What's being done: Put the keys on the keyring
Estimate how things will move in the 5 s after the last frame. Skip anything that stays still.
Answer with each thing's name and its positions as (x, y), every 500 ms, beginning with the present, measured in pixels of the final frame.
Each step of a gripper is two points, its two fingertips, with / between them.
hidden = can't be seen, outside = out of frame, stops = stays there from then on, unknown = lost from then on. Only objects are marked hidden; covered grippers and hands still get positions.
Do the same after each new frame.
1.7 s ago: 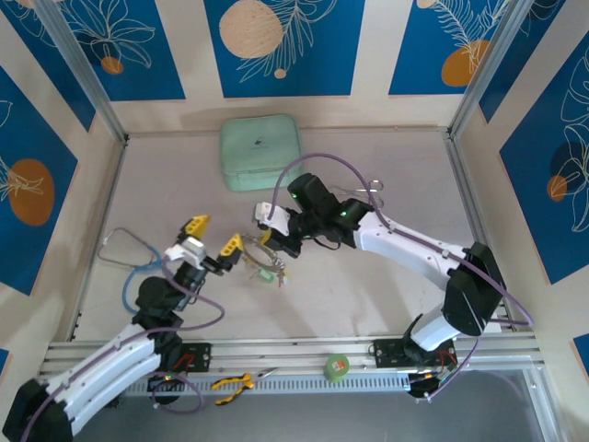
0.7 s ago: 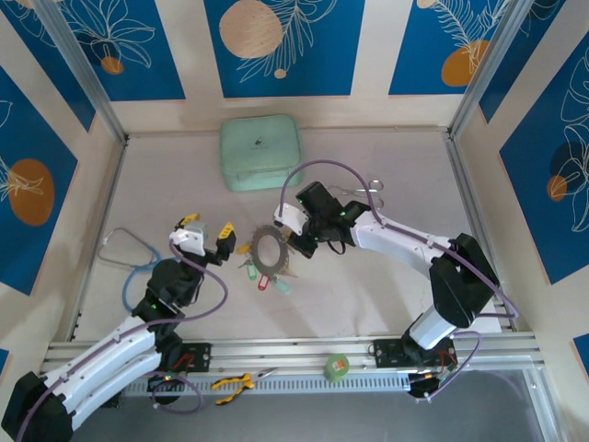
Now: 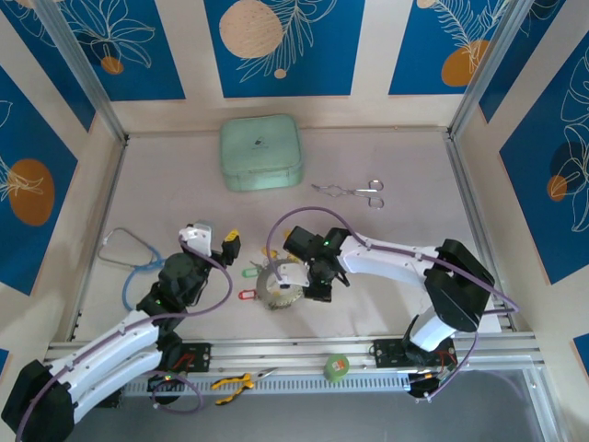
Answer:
metal keyring disc with tagged keys: (280, 285) (282, 285) (283, 285) (283, 285) (283, 285) (283, 285) (285, 277) (286, 274) (286, 282) (282, 281) (279, 283)
robot's left gripper: (207, 224)/(234, 230) (209, 221)/(236, 228) (217, 219)/(244, 227) (219, 223)/(246, 229) (219, 224)/(245, 230) (219, 223)/(246, 228) (216, 219)/(243, 225) (237, 224)/(253, 236) (267, 252)/(271, 261) (274, 261)/(276, 269) (277, 264)/(278, 269)
robot's right gripper: (312, 293)/(312, 292) (323, 290)/(324, 280) (310, 248)/(318, 244) (313, 265)/(322, 267) (309, 269)/(314, 271) (310, 270)/(310, 270) (300, 259)/(300, 259) (286, 255)/(286, 255) (284, 262)/(284, 262) (283, 265)/(283, 265) (279, 266)/(279, 266)

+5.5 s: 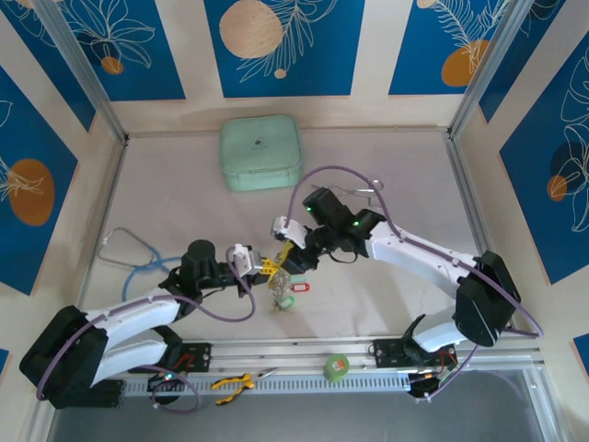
robot's right gripper: (281, 266)/(283, 257) (294, 272)/(296, 261) (284, 270)/(285, 263) (281, 266)/(281, 266) (282, 265)/(282, 265) (283, 269)/(283, 268) (294, 268)/(295, 259) (284, 272)/(284, 263) (283, 269)/(283, 269) stops

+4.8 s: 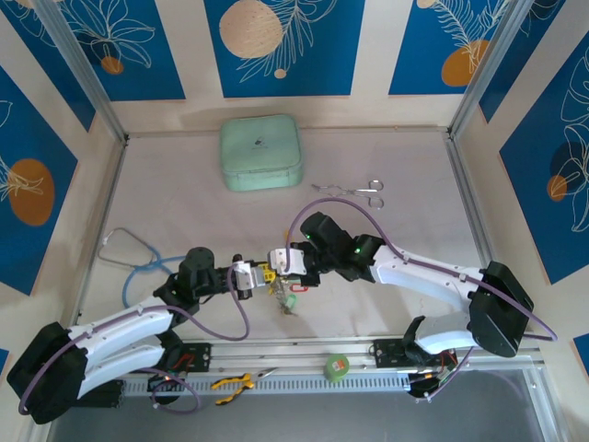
robot's right gripper: (282, 271)/(282, 271) (294, 275)/(294, 267) (283, 275)/(283, 268) (281, 272)/(281, 271) (281, 272)/(281, 272) (282, 274)/(282, 271) (290, 256)/(292, 247) (283, 276)/(283, 266) (281, 274)/(281, 266) (280, 270)/(279, 270) (280, 270)/(280, 270)

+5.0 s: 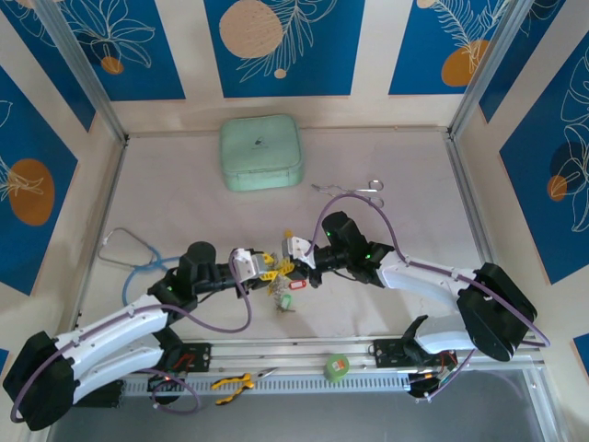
key with yellow tag: (289, 240) (289, 240) (289, 240) (289, 240) (289, 242) (289, 242) (289, 242) (289, 242) (287, 242) (283, 243) (288, 253)
robot's right gripper: (280, 270)/(280, 270) (280, 270)/(280, 270) (280, 269)/(280, 269) (292, 258)/(295, 245) (283, 226)/(291, 221) (291, 243)/(301, 245) (288, 247)/(296, 250) (287, 244)/(292, 246) (289, 244)/(290, 244) (288, 238)/(288, 238) (293, 249)/(293, 249)

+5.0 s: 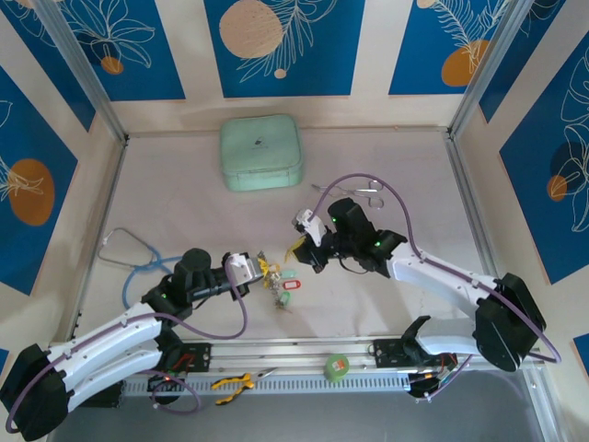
key with yellow tag: (288, 254) (289, 266) (300, 267) (311, 269) (306, 260) (303, 253) (303, 253) (303, 252) (302, 251) (302, 251) hidden
robot's right gripper: (292, 250)/(292, 250) (291, 263)/(291, 263) (316, 257)/(316, 257) (320, 263)/(320, 263) (309, 250)/(309, 250) (303, 246)/(308, 245) (305, 245)/(306, 244) (304, 244)/(307, 243) (305, 245)/(307, 244) (305, 243)/(305, 243) (293, 241)/(293, 241)

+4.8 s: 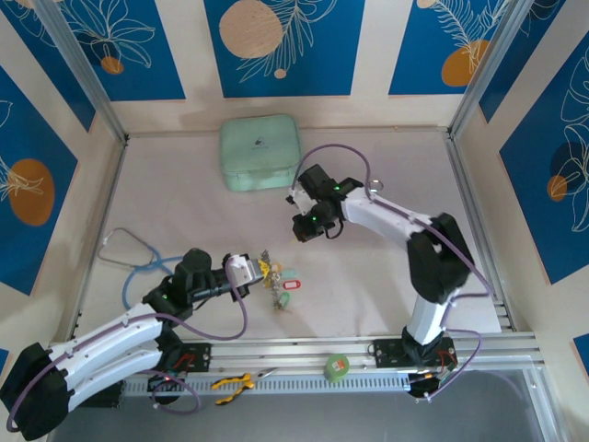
key with yellow tag: hidden (288, 256) (320, 273) (319, 265) stops
robot's right gripper: (300, 236)/(300, 236) (287, 253)/(287, 252) (320, 265)/(320, 265) (316, 259)/(316, 259) stops

